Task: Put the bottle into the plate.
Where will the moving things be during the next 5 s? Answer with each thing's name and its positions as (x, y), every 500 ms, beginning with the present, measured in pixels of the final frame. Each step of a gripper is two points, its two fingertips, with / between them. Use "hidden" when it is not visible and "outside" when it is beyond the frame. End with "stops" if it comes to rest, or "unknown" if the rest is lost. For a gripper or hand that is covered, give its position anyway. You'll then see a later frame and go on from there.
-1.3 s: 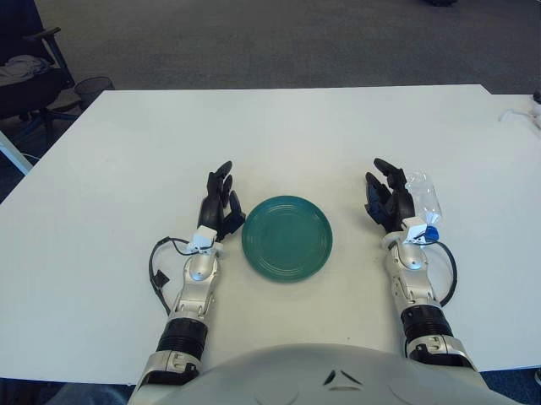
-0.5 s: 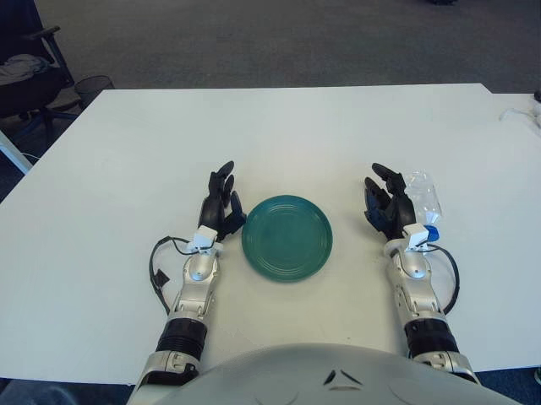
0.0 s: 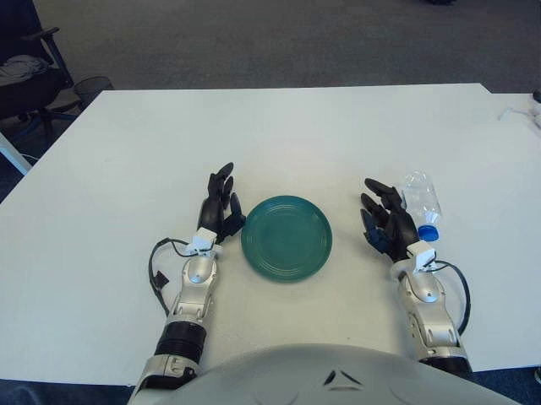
clear plastic bottle with blue cap: (422, 204) (422, 204) (422, 204) (422, 204) (422, 204) (423, 203) (432, 193) (457, 174) (469, 167) (471, 164) (473, 162)
left gripper: (233, 193)/(232, 164) (234, 193)/(233, 163) (235, 193)/(233, 163) (235, 193)/(234, 162) (237, 190)/(236, 161) (238, 187)/(237, 159) (240, 184)/(239, 156) (244, 182)/(243, 155) (245, 182)/(243, 155) stops
right gripper: (362, 209)/(365, 180) (366, 227)/(365, 192) (370, 245)/(365, 204) (374, 259)/(365, 213) (375, 257)/(366, 212) (385, 251)/(375, 207) (426, 222)/(416, 180) (477, 168)/(475, 111) (453, 180)/(464, 111) (442, 184)/(459, 115) (438, 187)/(456, 119)

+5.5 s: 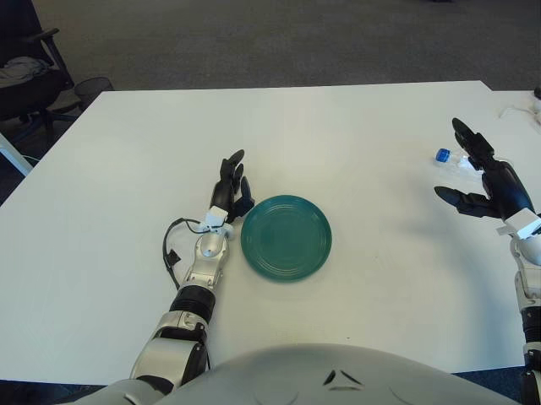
clear plastic bottle with blue cap: (473, 164) (471, 161) (474, 162) (474, 162) (473, 161) (473, 160) (474, 162) (478, 165) (482, 167) (481, 165) (455, 168)
left gripper: (244, 176)/(243, 150) (241, 176)/(241, 150) (240, 176)/(240, 150) (239, 175)/(239, 150) (238, 175)/(238, 150) (237, 175)/(237, 149) (237, 175)/(235, 149) (236, 175)/(235, 149) stops
right gripper: (434, 187)/(453, 119) (475, 138)/(525, 90) (514, 103)/(539, 71) (501, 94)/(539, 68) (463, 126)/(496, 93) (431, 162)/(451, 123) (435, 175)/(453, 139) (440, 178)/(458, 143) (456, 176)/(481, 143) (459, 182)/(482, 149) (437, 183)/(453, 148)

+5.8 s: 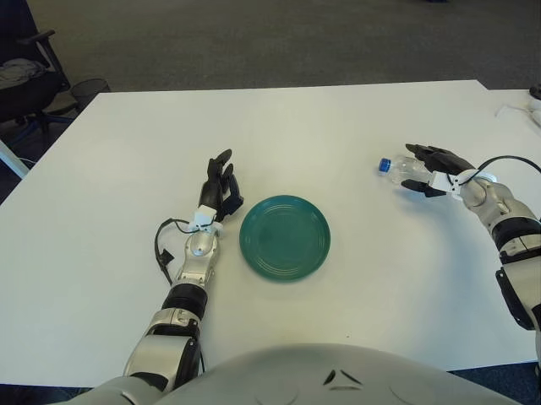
clear plastic bottle with blue cap: (414, 173) (395, 173) (376, 173) (372, 174) (375, 177) (378, 182) (374, 184) stops
right gripper: (402, 183)/(406, 145) (388, 187)/(387, 146) (373, 193)/(367, 147) (373, 198)/(367, 150) (381, 196)/(374, 145) (396, 170)/(399, 113) (387, 148)/(409, 86) (374, 146)/(395, 92) (363, 148)/(382, 103) (365, 166)/(376, 128) (377, 180)/(385, 142)

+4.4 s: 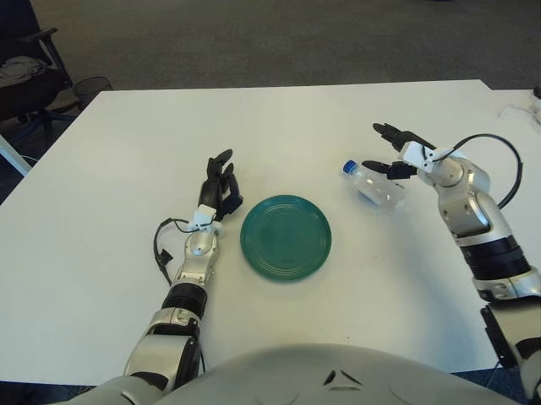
right gripper: (362, 163)/(374, 125) (376, 180)/(384, 142) (380, 180)/(391, 144) (381, 181)/(394, 147) (374, 180)/(388, 147) (369, 182)/(381, 151) (364, 186)/(376, 155) (360, 191)/(371, 159) (357, 194)/(367, 162) (356, 197)/(365, 164) (354, 200)/(363, 165)

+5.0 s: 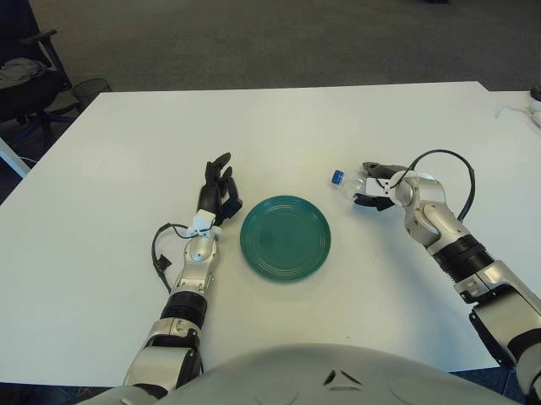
clear plastic bottle with blue cap: (367, 188) (367, 188) (370, 189) (375, 188) (378, 187) (378, 187) (378, 186) (378, 186) (380, 191) (381, 189) (383, 184)
right gripper: (354, 200)/(363, 165) (356, 202)/(362, 166) (362, 207)/(362, 168) (368, 202)/(365, 164) (371, 202)/(367, 160) (371, 202)/(367, 162) (372, 204)/(369, 167) (374, 207)/(372, 175) (380, 208)/(374, 182) (381, 206)/(375, 181) (381, 201)/(378, 175)

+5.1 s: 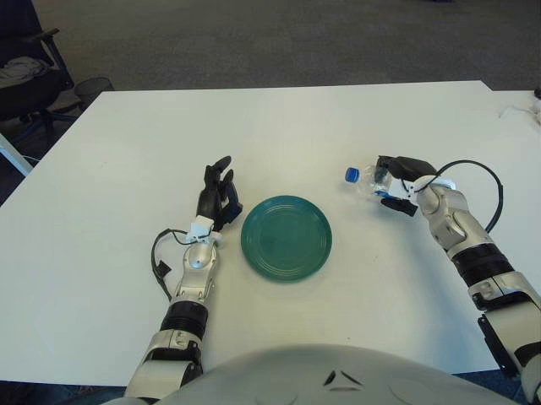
clear plastic bottle with blue cap: (383, 183) (352, 165) (318, 174) (301, 193) (297, 198) (292, 203) (290, 208) (284, 216) (271, 222) (265, 222) (265, 222)
left gripper: (231, 181)/(230, 157) (231, 180)/(231, 155) (232, 179)/(232, 155) (231, 178)/(232, 154) (228, 175)/(228, 152) (224, 172)/(225, 149) (224, 172)/(226, 149) (227, 173)/(227, 149) stops
right gripper: (381, 201)/(378, 175) (348, 188)/(344, 153) (318, 200)/(306, 155) (305, 219)/(288, 171) (301, 223)/(284, 177) (297, 227)/(281, 183) (294, 231)/(278, 187) (294, 236)/(270, 184) (294, 237)/(262, 174) (298, 229)/(267, 159) (305, 214)/(278, 140)

